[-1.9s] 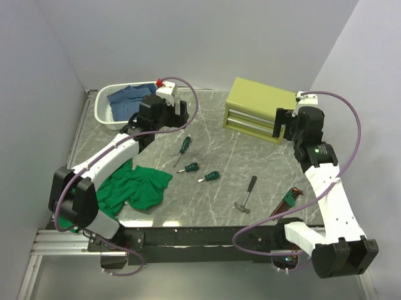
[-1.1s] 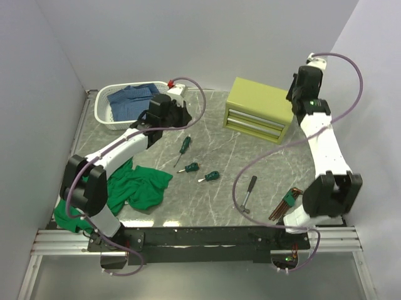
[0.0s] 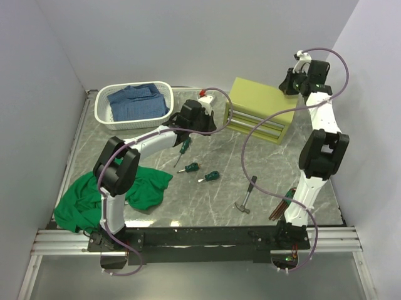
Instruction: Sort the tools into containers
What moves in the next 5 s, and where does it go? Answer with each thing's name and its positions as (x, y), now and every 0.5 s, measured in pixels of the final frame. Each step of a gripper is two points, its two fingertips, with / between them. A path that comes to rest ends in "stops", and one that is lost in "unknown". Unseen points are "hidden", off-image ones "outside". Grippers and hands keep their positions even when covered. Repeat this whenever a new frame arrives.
olive green tool chest: (260, 111) (260, 111) (260, 111) (259, 113) (247, 121) (237, 126) stops
olive green drawer: (255, 127) (255, 127) (255, 127) (252, 129) (239, 134) (228, 136) (226, 136) (226, 136) (226, 136) (217, 138) (210, 140)
olive green drawer: (257, 118) (257, 118) (257, 118) (254, 120) (240, 125) (228, 128) stops
robot's left gripper: (216, 128)/(216, 128) (211, 132)/(211, 132) (222, 124)/(222, 124) (220, 128)/(220, 128) (216, 125)/(217, 125) (188, 125)/(196, 121) (202, 130)/(205, 125) (215, 133)/(217, 129) (218, 133)/(219, 132) (205, 136)/(205, 135) (194, 138)/(194, 137)
robot's right gripper: (278, 88)/(278, 88) (276, 93)/(276, 93) (283, 86)/(283, 86) (281, 89)/(281, 89) (265, 120)/(265, 120) (260, 136)/(265, 136) (260, 102)/(268, 101) (240, 100)/(248, 99) (235, 105)/(243, 103) (234, 110)/(241, 108) (233, 108)/(241, 105)

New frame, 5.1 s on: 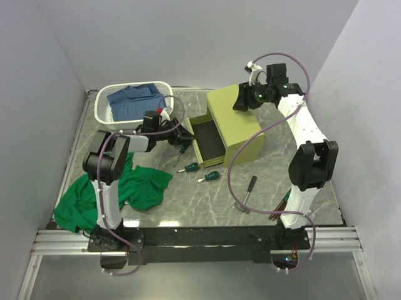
black-handled claw hammer: (247, 195) (247, 195) (247, 195) (247, 195) (237, 183) (216, 161) (196, 133) (201, 121) (205, 139) stops
long green screwdriver: (183, 150) (178, 149) (172, 149) (167, 149) (163, 148) (160, 149) stops
robot's left gripper: (191, 140)/(194, 137) (177, 134)/(186, 130) (167, 135)/(177, 137) (159, 132)/(170, 133) (145, 129)/(156, 129) (143, 129)/(154, 128) (140, 127)/(151, 126) (134, 129)/(145, 127) (131, 129)/(142, 127) (134, 128)/(144, 126) (135, 130)/(145, 127)
robot's right gripper: (233, 108)/(241, 105) (234, 107)/(242, 104) (258, 154)/(262, 142) (251, 195)/(246, 185) (248, 195)/(244, 192) (238, 187)/(238, 187) (189, 132)/(189, 132) (196, 127)/(196, 127) (196, 131)/(206, 128) (223, 167)/(225, 156) (272, 200)/(269, 188)

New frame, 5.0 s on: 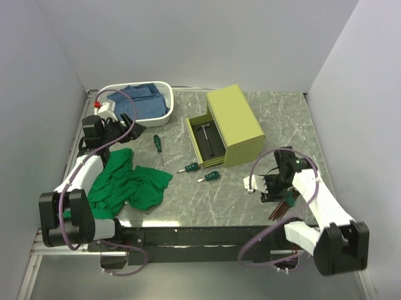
hex key set in green holder: (286, 203) (286, 203) (283, 198) (276, 190) (243, 189) (176, 118) (186, 118) (197, 131) (203, 138) stops
robot's left gripper: (135, 130)/(145, 127) (135, 128)/(145, 126) (135, 131)/(145, 128) (135, 130)/(145, 127) (134, 129)/(144, 127) (130, 125)/(141, 123) (125, 125)/(135, 122) (127, 126)/(137, 123) (171, 134)/(172, 134) (186, 139)/(186, 139) (192, 140)/(192, 140)
robot's right gripper: (270, 200)/(267, 188) (296, 206)/(291, 186) (292, 206)/(288, 189) (283, 191)/(279, 178) (248, 186)/(242, 172) (180, 130)/(187, 120) (191, 133)/(204, 132) (185, 134)/(204, 133) (210, 96)/(210, 96) (251, 93)/(251, 93) (254, 106)/(254, 106)

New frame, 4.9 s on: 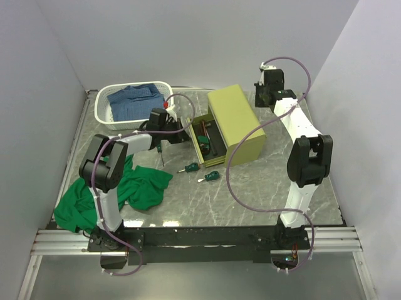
olive green drawer: (209, 140) (213, 139) (222, 137) (226, 136) (227, 136) stops
robot's left gripper: (191, 140)/(191, 140) (200, 145)/(200, 145) (211, 143)/(211, 143) (218, 143)/(218, 143) (209, 146)/(215, 146) (193, 124)/(199, 122) (203, 126)/(206, 122) (217, 130)/(219, 126) (220, 127)/(220, 126) (213, 130)/(213, 129) (216, 128)/(217, 124)
robot's right gripper: (258, 102)/(258, 102) (250, 109)/(250, 109) (248, 117)/(248, 117) (248, 117)/(248, 117) (252, 117)/(252, 117) (254, 102)/(265, 101) (234, 110)/(243, 106) (234, 109)/(243, 106) (230, 111)/(239, 107) (230, 111)/(239, 107) (227, 112)/(239, 107)

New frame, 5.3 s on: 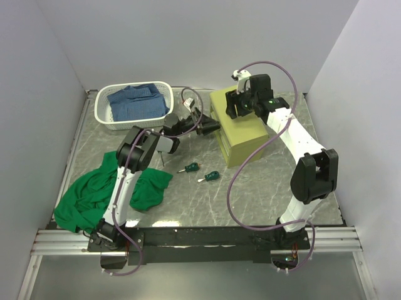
olive green drawer: (231, 129) (232, 129) (233, 129) (231, 129) (221, 130) (214, 132) stops
long green screwdriver: (159, 149) (159, 149) (159, 149) (159, 149) (159, 149) (159, 149) (159, 149) (159, 149) (159, 150) (172, 138) (194, 122)
robot's left gripper: (220, 127)/(220, 123) (222, 126)/(222, 123) (225, 127)/(224, 124) (223, 124)/(223, 124) (207, 128)/(207, 128) (197, 131)/(198, 131) (180, 132)/(187, 126) (153, 139)/(165, 137) (156, 142)/(160, 141) (167, 128)/(170, 128) (199, 116)/(201, 115)
robot's right gripper: (227, 112)/(239, 107) (227, 112)/(239, 106) (227, 111)/(239, 106) (227, 110)/(239, 105) (226, 107)/(237, 102) (225, 106)/(236, 101) (224, 106)/(235, 100) (222, 105)/(234, 99) (222, 105)/(234, 99) (223, 104)/(235, 99) (225, 104)/(237, 98)

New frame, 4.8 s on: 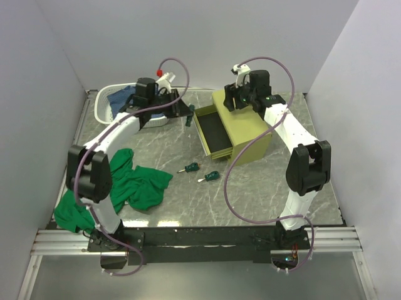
long green screwdriver: (188, 121) (204, 124) (212, 135) (208, 135) stops
stubby green screwdriver: (189, 168) (189, 168) (189, 168) (189, 168) (189, 168) (189, 168) (189, 168) (188, 154) (205, 119) (213, 114) (214, 114)
robot's left gripper: (190, 113)/(192, 113) (206, 116)/(208, 115) (206, 116)/(212, 109) (181, 129)/(190, 136) (178, 155)/(184, 167) (190, 156)/(193, 167) (190, 167)/(192, 174) (186, 163)/(187, 167) (207, 113)/(210, 114) (213, 113)/(216, 112) (212, 117)/(217, 114)

